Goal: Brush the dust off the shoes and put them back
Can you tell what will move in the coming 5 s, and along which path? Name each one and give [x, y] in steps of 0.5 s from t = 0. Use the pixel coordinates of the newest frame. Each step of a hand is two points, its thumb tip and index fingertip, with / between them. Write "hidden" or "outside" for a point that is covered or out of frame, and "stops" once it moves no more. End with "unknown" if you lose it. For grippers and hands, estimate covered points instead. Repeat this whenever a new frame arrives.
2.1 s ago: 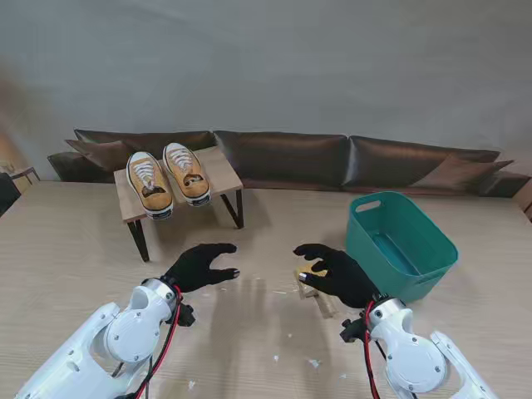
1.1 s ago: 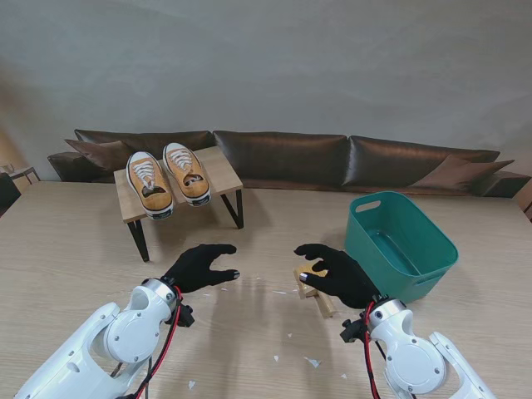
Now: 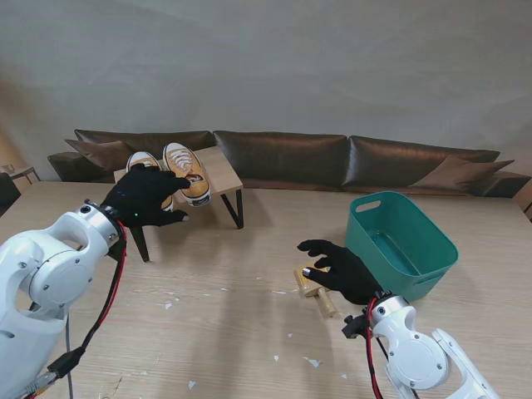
yellow canvas sneaker: [150, 185] [150, 185] [150, 185] [150, 185] [149, 184] [146, 184] [143, 183] [139, 189] [147, 185] [164, 171] [205, 171]
left hand: [188, 218]/[190, 184] [163, 208]/[162, 174] [155, 208]/[154, 178] [162, 214]/[164, 191] [164, 215]/[163, 191] [161, 218]/[160, 192] [159, 220]/[158, 192] [150, 225]/[153, 194] [154, 221]/[162, 187] [170, 208]/[179, 172] [204, 205]/[216, 168]
right hand: [303, 271]/[298, 246] [303, 272]/[297, 248] [303, 272]/[297, 249] [303, 271]/[297, 248] [303, 271]/[297, 248] [303, 271]/[297, 249] [303, 271]/[297, 250] [302, 273]/[296, 252] [301, 277]/[295, 256] stops

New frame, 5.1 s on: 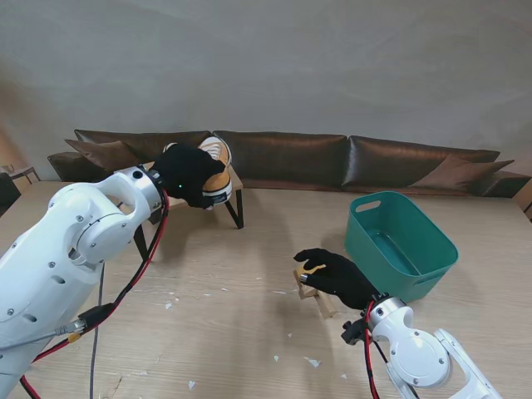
yellow canvas sneaker: [214, 171] [239, 199] [247, 212] [240, 237] [222, 251] [214, 268] [211, 277] [210, 283] [212, 286] stops
left hand: [211, 204]/[224, 167] [233, 225]/[249, 191] [241, 241]/[258, 207] [232, 267]/[249, 231] [214, 280]/[231, 246] [206, 299]/[221, 266] [203, 317]/[216, 287] [197, 329]/[212, 301] [195, 337]/[211, 310] [198, 323]/[206, 295] [196, 288]/[202, 257]

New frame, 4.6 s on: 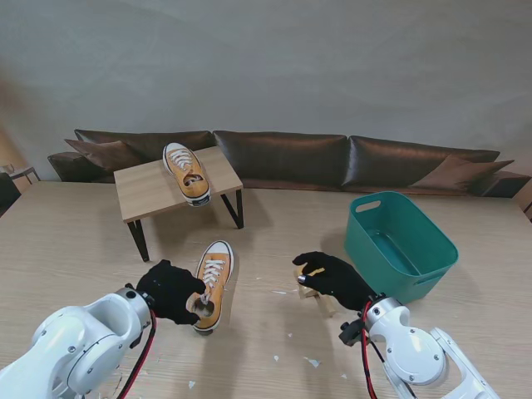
left hand: [199, 319]/[205, 290] [195, 278]/[201, 247] [188, 242]/[193, 208] [172, 224]/[178, 185] [176, 215]/[187, 177] [185, 208]/[197, 178] [188, 206]/[198, 179] [192, 206]/[201, 179] [195, 203]/[203, 179] [200, 201]/[206, 177] [202, 202]/[207, 176]

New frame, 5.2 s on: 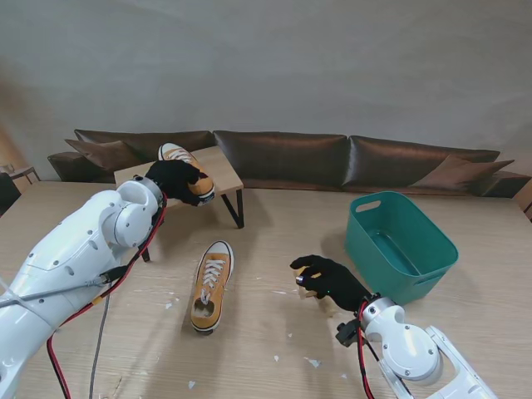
yellow canvas sneaker: [186, 173] [187, 173] [187, 174] [193, 177] [213, 179] [243, 176] [266, 192] [276, 226] [268, 249] [265, 260] [262, 276]
left hand: [201, 202]/[207, 176] [197, 203]/[205, 176] [194, 204]/[203, 175] [202, 204]/[210, 174] [215, 203]/[225, 171] [238, 199]/[249, 167] [258, 214]/[269, 180] [268, 245]/[281, 213] [260, 265]/[275, 236] [255, 281]/[271, 253] [249, 305]/[267, 286]
right hand: [297, 279]/[290, 266] [296, 281]/[289, 267] [295, 282]/[288, 268] [294, 283]/[288, 270] [293, 283]/[287, 271] [295, 283]/[288, 270] [303, 271]/[297, 259] [308, 259]/[303, 246] stops

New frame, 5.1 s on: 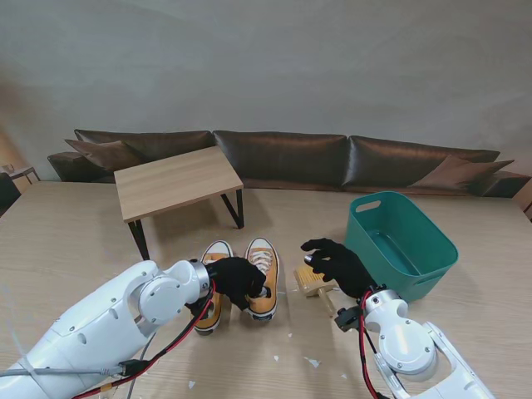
left hand: [248, 308]/[267, 292] [245, 309]/[261, 297] [239, 295]/[251, 285] [229, 271]/[230, 252] [216, 271]/[212, 249] [207, 270]/[202, 249] [204, 270]/[198, 250] [206, 271]/[200, 252] [207, 269]/[202, 252] stops
right hand: [305, 259]/[301, 247] [304, 260]/[300, 248] [303, 262]/[299, 250] [303, 265]/[300, 254] [308, 276]/[314, 262] [310, 295]/[324, 274] [314, 305]/[329, 283] [314, 310]/[329, 287] [315, 310]/[327, 286] [314, 305]/[326, 284] [314, 300]/[326, 283]

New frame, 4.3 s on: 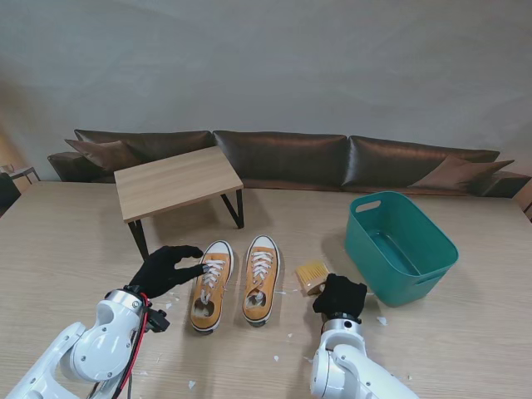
wooden brush with yellow bristles: [318, 283] [317, 281] [316, 280] [313, 277] [305, 270] [285, 258] [262, 251] [254, 256] [263, 261] [272, 269] [278, 268]
right hand: [314, 307]/[327, 284] [314, 302]/[326, 283] [314, 296]/[325, 282] [313, 291]/[324, 280] [308, 281]/[320, 272] [291, 268]/[302, 258] [269, 262]/[279, 249] [260, 265]/[270, 252] [270, 270]/[278, 256] [282, 279]/[290, 264] [290, 275]/[297, 261]

